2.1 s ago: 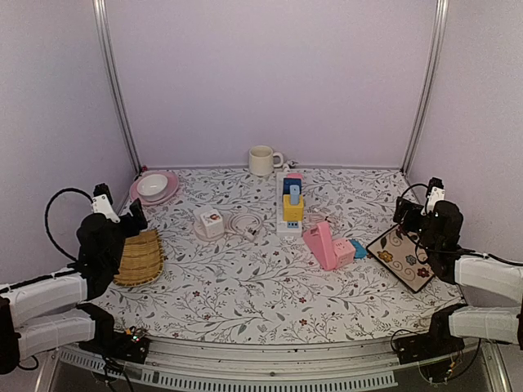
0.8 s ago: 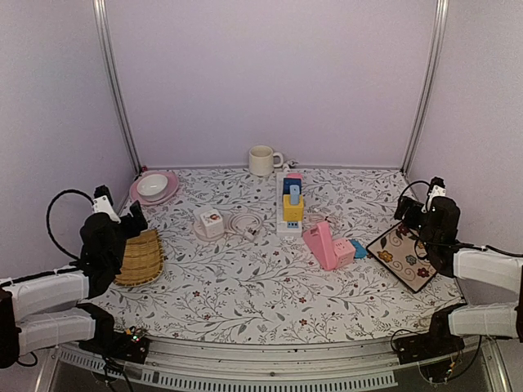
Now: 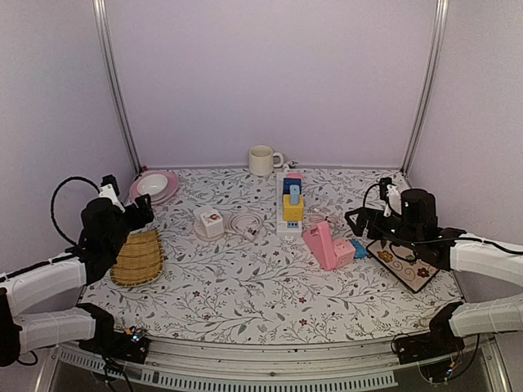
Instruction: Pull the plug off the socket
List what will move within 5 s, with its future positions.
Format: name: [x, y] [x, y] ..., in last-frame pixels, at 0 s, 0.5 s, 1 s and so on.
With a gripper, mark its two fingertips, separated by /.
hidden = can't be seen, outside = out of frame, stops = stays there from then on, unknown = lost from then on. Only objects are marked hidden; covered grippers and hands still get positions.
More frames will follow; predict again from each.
pink triangular power strip: [320, 245] [322, 247] [298, 271] [267, 285] [262, 285] [256, 286] [253, 283] [249, 277] [244, 269] [242, 258] [248, 259]
pink cube socket adapter: [343, 252] [343, 254] hidden [290, 295] [284, 296] [278, 296] [272, 296] [266, 291] [255, 284] [252, 275] [257, 275]
blue plug adapter: [357, 249] [359, 250] hidden [313, 293] [307, 295] [300, 296] [296, 297] [287, 293] [275, 289] [271, 280] [276, 280]
white charger plug: hidden hidden hidden hidden hidden hidden [267, 266] [267, 263] [264, 257] [267, 245] [272, 245]
robot's left gripper: [125, 206]/[150, 197] [129, 206]/[153, 198] [151, 211]/[173, 205] [181, 248]/[199, 243] [221, 266]/[246, 269] [240, 279]/[269, 282] [234, 273]/[260, 273] [244, 270]/[260, 270] [239, 270]/[246, 269] [240, 259]/[245, 257] [246, 260]/[250, 258]
robot's right gripper: [347, 215]/[372, 218] [303, 227]/[330, 226] [260, 262]/[291, 251] [255, 270]/[287, 259] [293, 268]/[324, 263] [264, 277]/[298, 270] [277, 271]/[312, 266] [301, 274]/[331, 271] [289, 276]/[314, 276] [275, 274]/[288, 276] [275, 272]/[277, 276]

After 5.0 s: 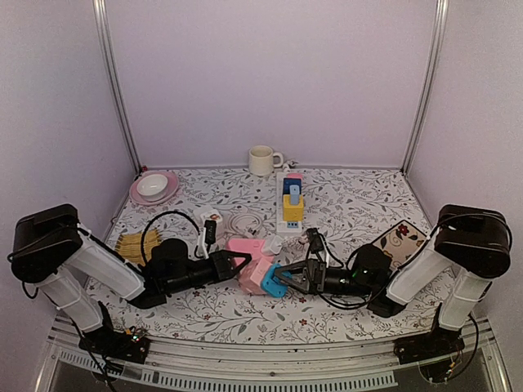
pink triangular power strip: [248, 259] [249, 254] [249, 249] [249, 244] [249, 240] [250, 238] [249, 238] [241, 242] [234, 243] [228, 246] [225, 250]
pink cube socket adapter: [257, 275] [258, 271] [256, 267] [255, 263] [257, 260] [258, 258] [258, 258] [253, 262] [247, 264] [241, 267] [237, 270]
blue plug adapter: [275, 280] [277, 275] [278, 272] [278, 270] [280, 268] [281, 266] [282, 262] [289, 252] [310, 234] [328, 223] [337, 223]
white charger plug: [272, 245] [273, 239] [272, 235] [273, 231] [275, 227] [275, 224] [274, 224] [265, 229] [258, 231] [252, 234] [248, 238]
robot's left gripper: [246, 260]/[250, 258] [246, 254]/[251, 252] [246, 249]/[251, 248] [245, 245]/[250, 244] [246, 241]/[250, 240] [244, 238]/[249, 238] [246, 235]/[251, 234] [238, 244]/[244, 244] [227, 240]/[234, 240] [224, 244]/[231, 244] [218, 247]/[225, 247]
robot's right gripper: [275, 272]/[277, 276] [277, 272]/[280, 275] [280, 270]/[281, 271] [279, 267]/[280, 268] [281, 264]/[282, 266] [281, 264]/[282, 265] [285, 260]/[285, 261] [287, 252]/[285, 252] [316, 225]/[317, 225] [340, 213]/[345, 215] [358, 219]/[363, 220]

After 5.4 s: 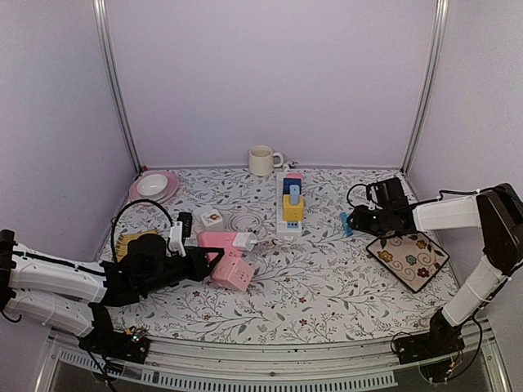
pink triangular power strip: [221, 253] [221, 254] [222, 253] [225, 246] [233, 232] [243, 223] [254, 214] [253, 225] [247, 230] [244, 237] [244, 239]
pink cube socket adapter: [234, 274] [235, 274] [236, 273] [239, 265] [248, 249] [258, 241] [268, 233] [264, 243] [264, 250] [262, 258] [260, 261]
white charger plug: [244, 241] [245, 242] [246, 241] [249, 234] [255, 218] [266, 210] [277, 201] [276, 212] [271, 215] [266, 224] [264, 226]
robot's left gripper: [216, 251]/[222, 251] [217, 252]/[223, 252] [217, 252]/[223, 251] [221, 247]/[227, 246] [228, 231]/[234, 229] [242, 216]/[249, 214] [249, 214]/[255, 212] [249, 224]/[255, 223] [246, 231]/[254, 231] [240, 237]/[249, 238] [238, 240]/[248, 241]
robot's right gripper: [348, 220]/[361, 224] [346, 215]/[361, 220] [334, 218]/[351, 223] [313, 235]/[331, 238] [322, 214]/[342, 224] [322, 210]/[345, 222] [302, 225]/[324, 234] [279, 237]/[303, 241] [264, 240]/[287, 246] [261, 254]/[278, 260] [260, 258]/[274, 264]

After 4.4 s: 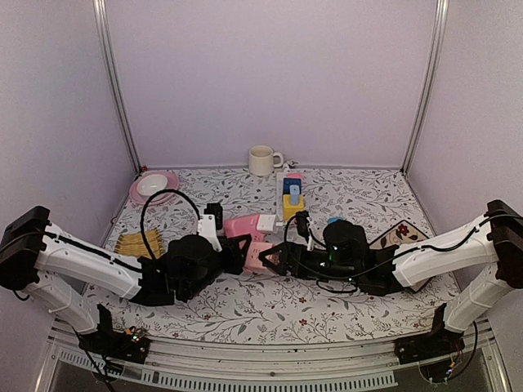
pink triangular power strip: [244, 237] [244, 239] [247, 240] [255, 239] [262, 239] [258, 240] [263, 242] [260, 241] [246, 247] [243, 245] [241, 241]
pink cube socket adapter: [262, 258] [260, 260] [264, 262] [273, 262] [280, 262] [276, 264] [282, 265] [279, 261] [299, 255] [330, 253] [339, 266]
white charger plug: [266, 224] [264, 226] [268, 227] [277, 227] [283, 227] [279, 229] [286, 230] [282, 227] [268, 235] [266, 233] [263, 228]
robot's left gripper: [241, 237]/[250, 238] [239, 240]/[248, 241] [239, 243]/[248, 244] [251, 240]/[261, 241] [256, 240]/[267, 241] [251, 242]/[261, 243] [258, 244]/[268, 245] [252, 242]/[262, 242] [241, 248]/[251, 248] [239, 245]/[249, 246] [236, 241]/[246, 241]
robot's right gripper: [261, 255]/[279, 260] [260, 258]/[275, 263] [263, 261]/[276, 267] [274, 260]/[288, 266] [282, 259]/[295, 265] [275, 262]/[288, 268] [288, 262]/[300, 267] [278, 261]/[293, 265] [305, 254]/[318, 257] [331, 250]/[345, 254] [340, 263]/[354, 268]

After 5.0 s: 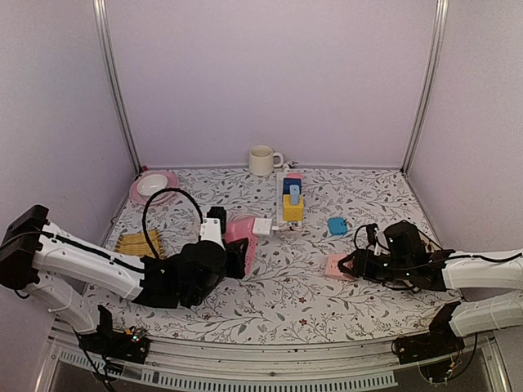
pink triangular power strip: [241, 241] [238, 242] [238, 247] [253, 248] [273, 255] [280, 258] [282, 260] [285, 261] [268, 253] [261, 250] [261, 250]
pink cube socket adapter: [340, 267] [346, 269] [354, 274] stops
white charger plug: [262, 227] [260, 228] [260, 233] [279, 236] [297, 248] [303, 251] [305, 252] [308, 253] [317, 254] [317, 266] [319, 284]
robot's left gripper: [236, 240]/[246, 241] [232, 242]/[242, 243] [232, 245]/[241, 246] [248, 245]/[257, 248] [270, 255]/[279, 260] [277, 257]/[286, 263] [274, 256]/[284, 262] [275, 259]/[285, 263] [272, 254]/[282, 258] [254, 252]/[265, 255] [255, 252]/[266, 256]
robot's right gripper: [340, 264]/[354, 268] [344, 260]/[366, 268] [337, 252]/[359, 257] [313, 240]/[335, 242] [306, 243]/[326, 245] [302, 249]/[312, 253] [305, 250]/[310, 253] [309, 249]/[314, 252] [317, 248]/[322, 250] [319, 257]/[324, 260] [316, 277]/[323, 279]

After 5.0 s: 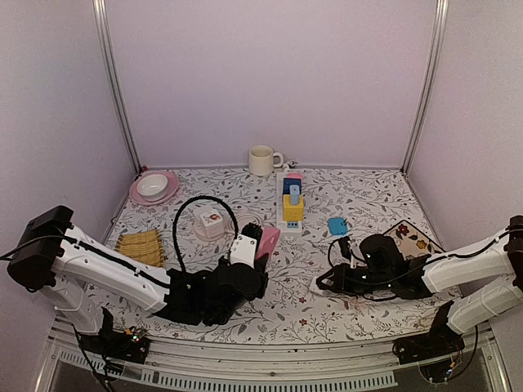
pink triangular power strip: [261, 250] [266, 252] [272, 254] [295, 263] [313, 261] [328, 260] [330, 271] [325, 272] stops
pink cube socket adapter: [354, 274] [354, 274] [355, 270] [355, 271] [355, 272] [357, 273] [368, 278] stops
white charger plug: [320, 286] [322, 292] [322, 292] [322, 290] [327, 290] [334, 291] [344, 297] stops
robot's left gripper: [256, 252]/[266, 256] [258, 254]/[269, 258] [265, 254]/[275, 257] [284, 261]/[293, 265] [305, 261]/[314, 264] [327, 259]/[334, 261] [316, 272]/[332, 276] [302, 261]/[327, 268] [279, 230]/[307, 237] [248, 205]/[277, 208] [202, 209]/[231, 211]
robot's right gripper: [318, 281]/[324, 283] [321, 283]/[332, 286] [323, 275]/[344, 280] [330, 257]/[353, 263] [336, 254]/[359, 260] [337, 256]/[361, 262] [338, 255]/[361, 261] [337, 253]/[361, 260] stops

